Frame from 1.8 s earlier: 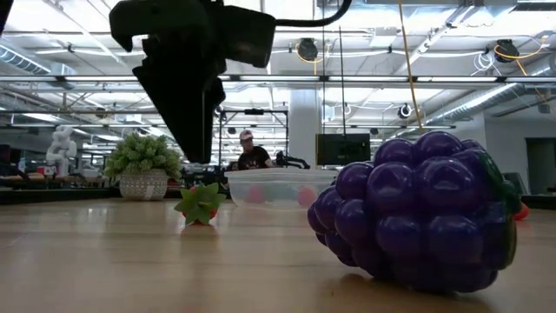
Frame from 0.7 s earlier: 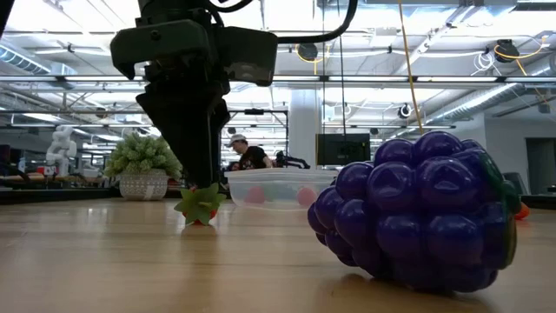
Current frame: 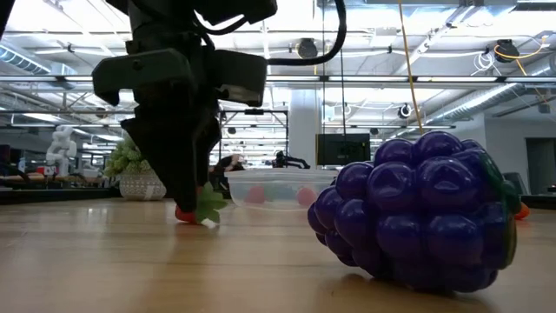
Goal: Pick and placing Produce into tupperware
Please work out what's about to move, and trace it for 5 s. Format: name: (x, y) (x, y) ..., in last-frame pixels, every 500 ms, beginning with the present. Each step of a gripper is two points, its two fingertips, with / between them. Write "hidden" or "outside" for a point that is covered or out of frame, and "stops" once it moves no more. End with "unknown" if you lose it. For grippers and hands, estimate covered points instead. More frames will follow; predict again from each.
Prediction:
red toy strawberry with green leaves: (199, 205) (200, 206) (206, 168) (213, 130) (232, 97) (262, 102) (272, 146) (275, 172) (279, 181) (281, 187) (284, 192)
robot's left gripper: (204, 207)/(192, 210) (205, 207)/(192, 210) (200, 213)/(192, 216) (200, 183)/(194, 182) (243, 90)/(244, 82) (265, 101)/(268, 97) (274, 151)/(277, 149) (284, 172)/(287, 171) (282, 174)/(286, 174) (282, 176)/(286, 176) (284, 191)/(288, 191)

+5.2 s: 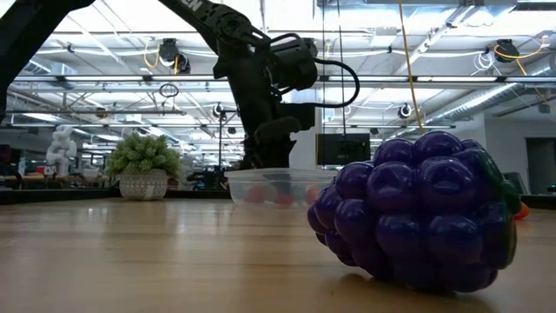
robot's left gripper: (283, 191)/(289, 192) (288, 159)/(295, 158) (215, 88)/(219, 79) (126, 79)/(123, 67) (4, 66)/(0, 48) outside outside outside outside outside outside

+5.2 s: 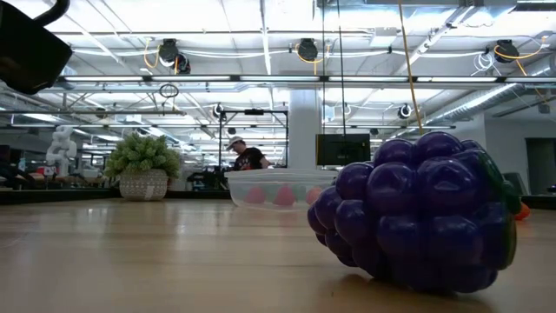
purple striped toy onion: hidden hidden hidden hidden hidden hidden (235, 94) (268, 95) (278, 145) (278, 173) (279, 174)
robot's left gripper: outside outside outside outside outside (114, 131)/(146, 107) (246, 101)/(270, 84) (261, 96)/(281, 83) (274, 157)/(296, 149) (275, 181)/(297, 176) (275, 181)/(298, 174)

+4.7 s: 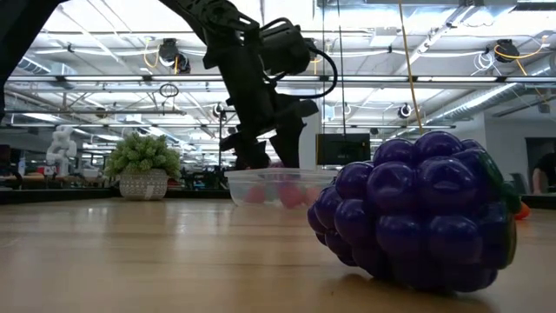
purple striped toy onion: (278, 175) (279, 174) (279, 173) (280, 174) (281, 189) stops
robot's left gripper: (275, 181)/(298, 175) (275, 181)/(298, 174) (276, 181)/(299, 174) (276, 181)/(299, 173) (273, 179)/(305, 168) (285, 104)/(314, 72) (240, 77)/(251, 39) (152, 105)/(151, 105) (122, 81)/(121, 82) (103, 54)/(102, 47) (105, 53)/(104, 46)
robot's right gripper: outside outside outside outside outside outside outside outside outside outside/(346, 10) (361, 15)/(348, 28)

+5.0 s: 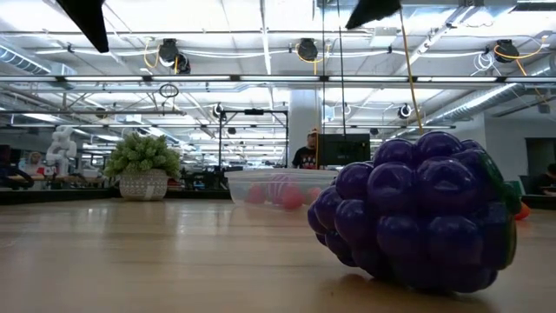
robot's right gripper: (361, 15)/(348, 28) (342, 60)/(330, 64) (353, 63)/(337, 68) (338, 52)/(321, 62) (342, 65)/(329, 81) (354, 101)/(344, 118) (353, 114)/(348, 131) (360, 141)/(358, 155) (368, 175)/(366, 184) (369, 192)/(367, 199) (355, 188)/(355, 196)

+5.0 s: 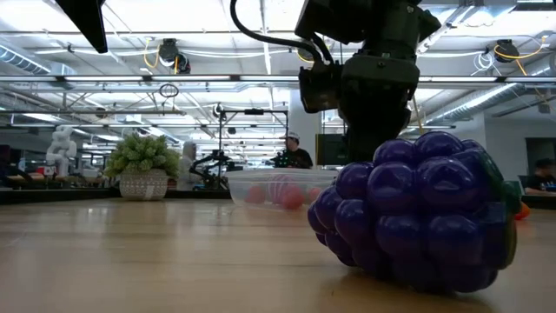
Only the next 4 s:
red toy pepper: hidden hidden hidden hidden (360, 190) (342, 159) (305, 49) (280, 69) (266, 117)
robot's right gripper: (355, 188)/(355, 196) (370, 205)/(369, 210) (370, 206)/(369, 210) (370, 206)/(369, 210) (365, 204)/(364, 209) (353, 181)/(351, 199) (305, 42)/(300, 71) (268, 57)/(273, 72) (252, 115)/(260, 124)

